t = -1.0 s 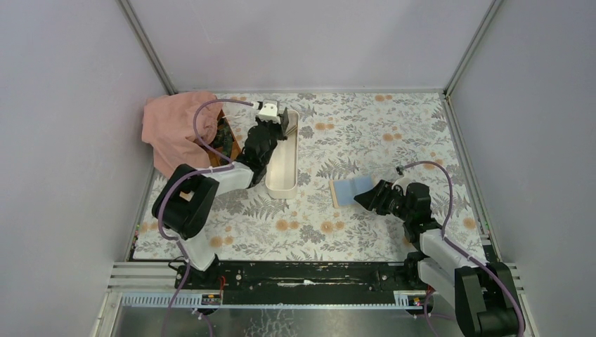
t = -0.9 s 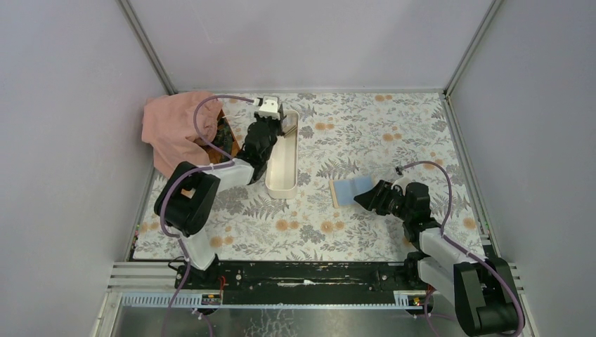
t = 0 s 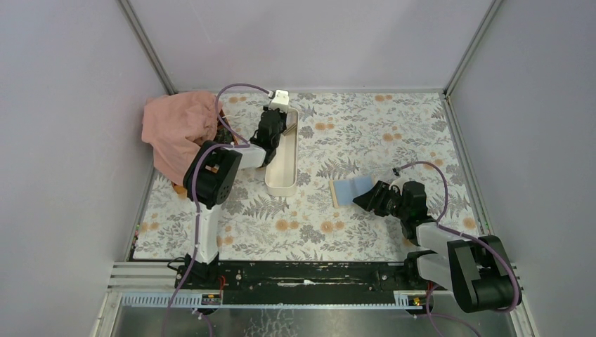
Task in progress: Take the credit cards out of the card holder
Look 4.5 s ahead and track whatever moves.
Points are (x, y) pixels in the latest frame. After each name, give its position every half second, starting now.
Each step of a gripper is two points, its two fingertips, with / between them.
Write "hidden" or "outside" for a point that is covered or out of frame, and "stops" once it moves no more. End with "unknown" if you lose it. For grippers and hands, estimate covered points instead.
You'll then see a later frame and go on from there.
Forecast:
robot's left gripper: (276, 108)/(276, 108) (273, 109)/(280, 110) (280, 109)/(289, 111) (336, 161)/(336, 161) (340, 194)/(340, 194) (341, 196)/(341, 196) (341, 196)/(341, 196) (328, 185)/(335, 188) (311, 171)/(326, 175) (299, 172)/(314, 175)
robot's right gripper: (354, 199)/(362, 202) (354, 197)/(362, 199) (373, 184)/(381, 187) (380, 189)/(380, 189) (378, 194)/(378, 194) (371, 195)/(371, 195) (361, 193)/(361, 193) (361, 177)/(367, 179) (362, 186)/(370, 190) (361, 186)/(370, 190)

